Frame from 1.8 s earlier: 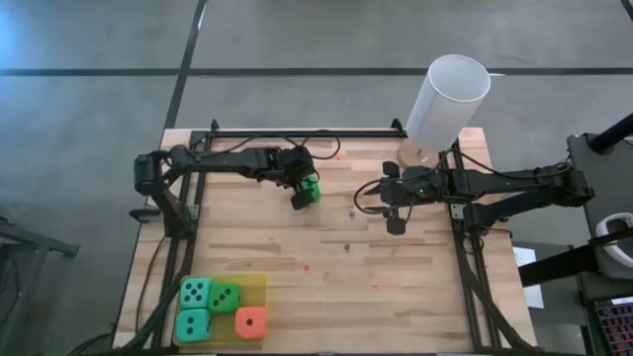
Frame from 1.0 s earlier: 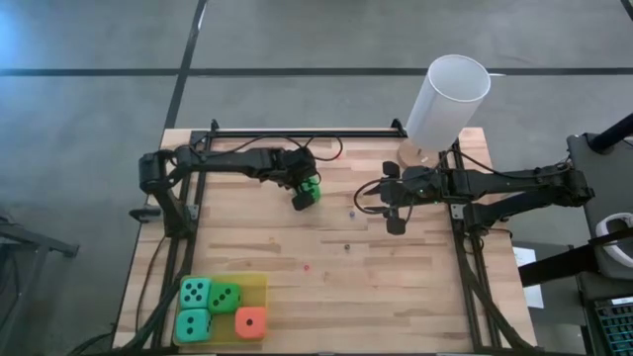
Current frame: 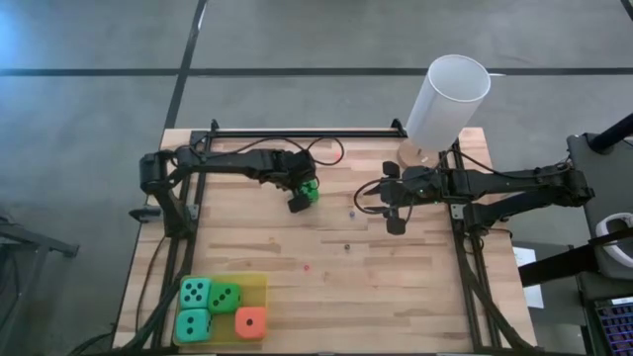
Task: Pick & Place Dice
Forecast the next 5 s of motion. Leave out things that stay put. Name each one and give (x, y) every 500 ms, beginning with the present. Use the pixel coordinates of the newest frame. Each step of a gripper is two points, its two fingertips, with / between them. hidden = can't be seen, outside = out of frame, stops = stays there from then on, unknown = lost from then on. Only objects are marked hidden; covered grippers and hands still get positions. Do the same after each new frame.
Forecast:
robot's left gripper: (298, 176)/(305, 198) (298, 177)/(305, 199) (298, 177)/(306, 198) (298, 178)/(305, 198) (299, 178)/(306, 199) (301, 175)/(308, 198) (304, 175)/(311, 198) (301, 176)/(308, 198) (302, 176)/(309, 198) (300, 177)/(307, 200) (304, 189)/(314, 209)

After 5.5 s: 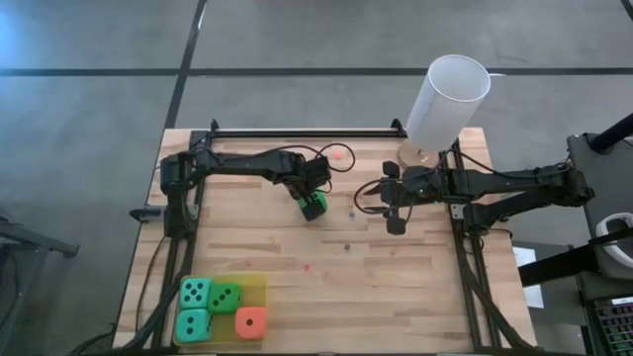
large green die: (313, 203) (313, 203) (311, 204) (303, 205) (289, 223) (272, 251) (259, 273) (255, 284) (250, 296) stops
robot's left gripper: (304, 191)/(315, 210) (304, 191)/(314, 210) (303, 191)/(313, 210) (297, 191)/(307, 211) (285, 201)/(293, 223) (266, 230)/(273, 255) (249, 260)/(255, 287) (246, 268)/(249, 297) (247, 275)/(248, 304) (253, 270)/(254, 299) (254, 271)/(254, 301)

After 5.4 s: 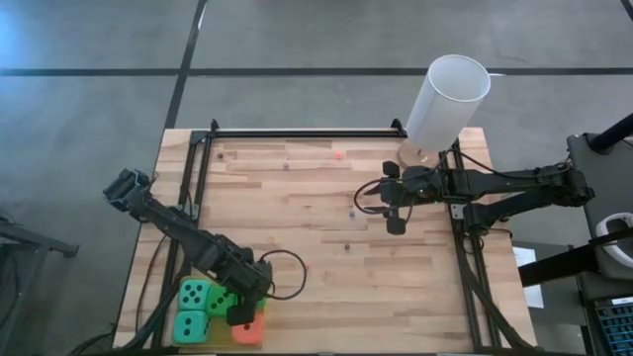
robot's left gripper: (251, 283)/(252, 312) (247, 291)/(247, 319) (248, 292)/(249, 319) (248, 291)/(249, 318) (252, 278)/(254, 304) (257, 233)/(269, 256) (252, 219)/(271, 234) (265, 227)/(279, 243) (267, 229)/(277, 243) (271, 236)/(276, 245) (270, 236)/(274, 243)

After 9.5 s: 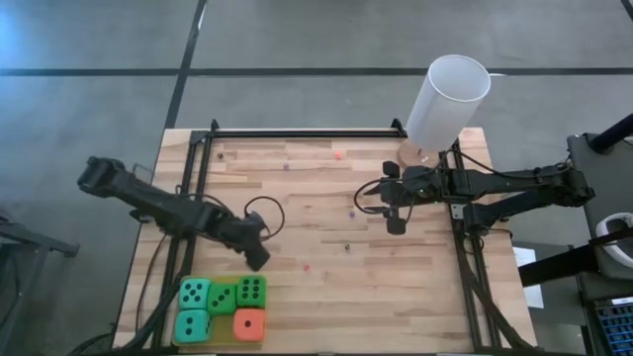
robot's left gripper: (262, 250)/(263, 253) (242, 282)/(243, 285) (232, 303)/(231, 306) (230, 312)/(229, 318) (230, 310)/(228, 321) (243, 298)/(242, 318) (255, 282)/(256, 302) (270, 237)/(277, 257) (274, 235)/(281, 253) stops
robot's right gripper: (365, 208)/(364, 196) (365, 208)/(364, 196) (365, 208)/(364, 196) (365, 208)/(364, 196) (365, 208)/(364, 196) (365, 208)/(364, 196) (365, 208)/(364, 196) (364, 208)/(364, 196) (368, 215)/(368, 204) (358, 209)/(359, 199) (351, 213)/(353, 203)

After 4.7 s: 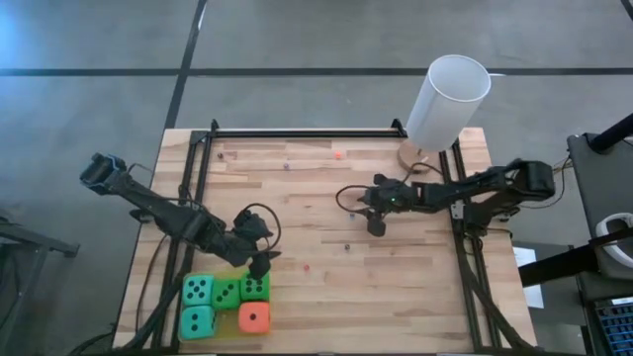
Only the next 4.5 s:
robot's left gripper: (274, 235)/(281, 253) (274, 235)/(281, 253) (274, 235)/(281, 253) (274, 235)/(281, 253) (274, 235)/(281, 253) (274, 235)/(281, 253) (275, 230)/(283, 248) (284, 228)/(292, 245) (297, 217)/(307, 228) (312, 215)/(321, 227)
robot's right gripper: (355, 212)/(357, 202) (351, 214)/(352, 205) (349, 215)/(351, 206) (350, 218)/(351, 209) (348, 220)/(349, 211) (348, 217)/(348, 215) (345, 212)/(345, 210) (342, 215)/(342, 211) (342, 221)/(342, 217) (339, 222)/(339, 218)

